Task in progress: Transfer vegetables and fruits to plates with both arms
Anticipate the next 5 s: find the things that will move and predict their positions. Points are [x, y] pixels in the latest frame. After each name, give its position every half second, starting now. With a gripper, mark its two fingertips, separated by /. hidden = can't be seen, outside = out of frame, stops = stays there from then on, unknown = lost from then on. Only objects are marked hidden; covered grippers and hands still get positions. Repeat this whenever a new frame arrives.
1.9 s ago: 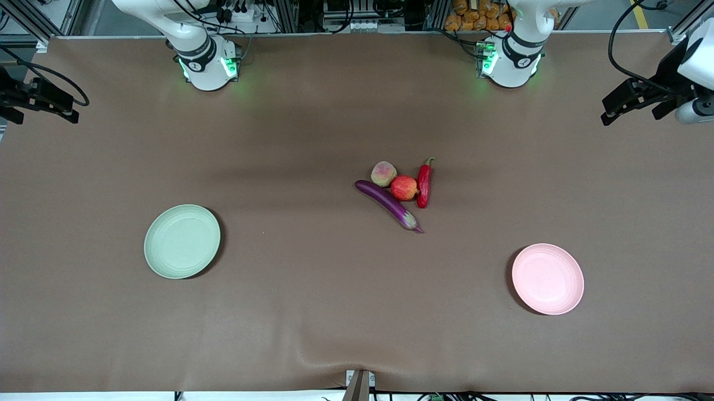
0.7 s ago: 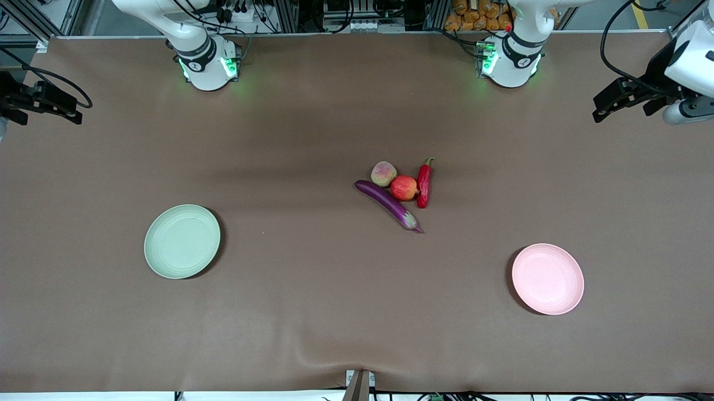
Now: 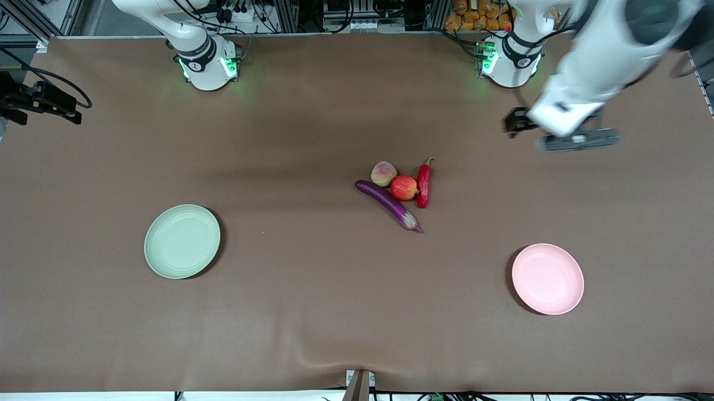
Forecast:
red chili pepper: [424, 184] [424, 184] [424, 184] [424, 184] [437, 189] [499, 213] [553, 243] [576, 270] [567, 280] [558, 280] [559, 280]
robot's left gripper: [509, 136]/[549, 132] [435, 157]/[467, 158] [410, 166]/[437, 169] [413, 167]/[433, 171] [418, 173]/[427, 174] [469, 194]/[479, 194] [555, 227]/[567, 228] [574, 255]/[585, 258] [564, 265]/[576, 268] [560, 268]/[594, 277] [528, 274]/[562, 279]
robot's right gripper: [28, 120]/[79, 119] [28, 120]/[79, 120] [28, 120]/[78, 119] [29, 121]/[79, 120] [35, 125]/[84, 124] [60, 142]/[107, 140] [107, 173]/[147, 169] [216, 181]/[249, 189] [309, 169]/[337, 185] [360, 169]/[381, 188] [369, 161]/[389, 180]

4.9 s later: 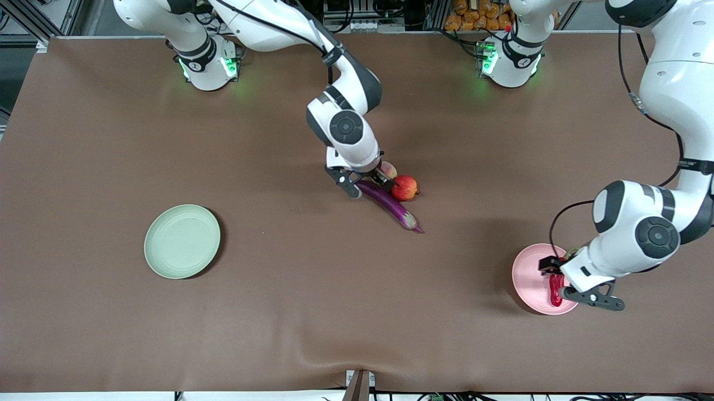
pale pink-green peach: [384, 174] [381, 175] [377, 176] [322, 168] [225, 188] [167, 217] [167, 220] stops
long purple eggplant: [389, 205] [389, 205] [389, 205] [385, 204] [387, 205] [388, 205] [388, 205] [387, 206] [393, 212] [401, 221] [456, 252]
robot's left gripper: [543, 274]/[577, 281] [474, 267]/[505, 264] [425, 256]/[453, 247] [402, 246]/[428, 232] [374, 234]/[397, 217] [361, 224]/[379, 202] [374, 213]/[388, 189] [376, 207]/[389, 182] [373, 208]/[384, 188] [380, 210]/[387, 200] [442, 247]/[453, 238]
robot's right gripper: [365, 166]/[385, 185] [373, 161]/[393, 179] [371, 168]/[385, 182] [312, 159]/[330, 174] [198, 186]/[220, 195] [155, 216]/[175, 223] [149, 221]/[170, 227] [149, 212]/[177, 220] [187, 197]/[215, 212] [223, 186]/[251, 203] [288, 180]/[312, 202]

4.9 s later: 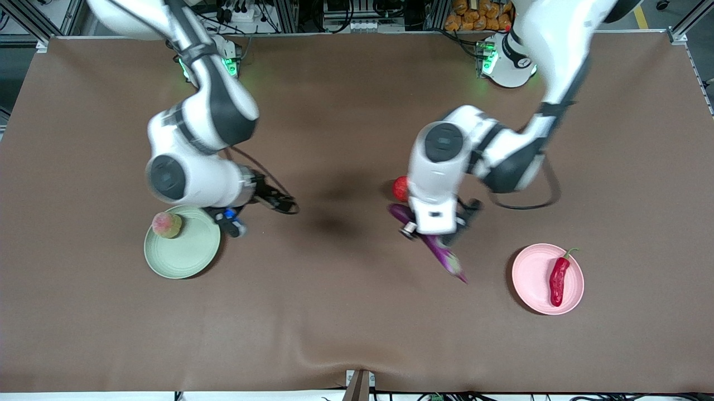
long purple eggplant: [430, 239] [504, 270] [534, 271] [554, 266] [545, 269] stops
red pomegranate: [405, 188] [405, 188] [405, 189] [405, 190] [405, 193] [372, 208] [275, 214] [191, 231] [192, 237] stops
robot's left gripper: [415, 235]/[424, 225] [510, 266]/[523, 260] [521, 260]/[535, 258] [548, 255]/[561, 253] [539, 259]/[561, 256] [575, 255]/[614, 247] [613, 210]/[658, 198] [625, 176]/[675, 167] [631, 154]/[676, 145] [633, 148]/[679, 140] [633, 148]/[679, 140]
robot's right gripper: [265, 180]/[291, 200] [342, 180]/[362, 203] [385, 168]/[403, 188] [393, 176]/[409, 194] [397, 183]/[408, 198] [369, 198]/[381, 217] [259, 207]/[278, 226] [170, 229]/[190, 241] [174, 234]/[194, 245] [152, 214]/[181, 224] [85, 204]/[117, 200]

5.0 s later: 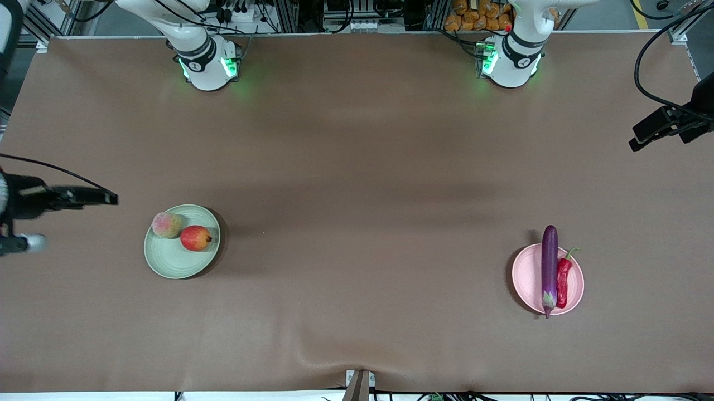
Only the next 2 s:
robot's left gripper: [633, 148]/[679, 140] [633, 148]/[678, 140] [631, 148]/[677, 140] [628, 147]/[675, 140] [615, 143]/[662, 137]
robot's right gripper: [83, 204]/[116, 199] [64, 160]/[109, 153] [68, 132]/[113, 127] [63, 126]/[108, 120] [41, 129]/[87, 120]

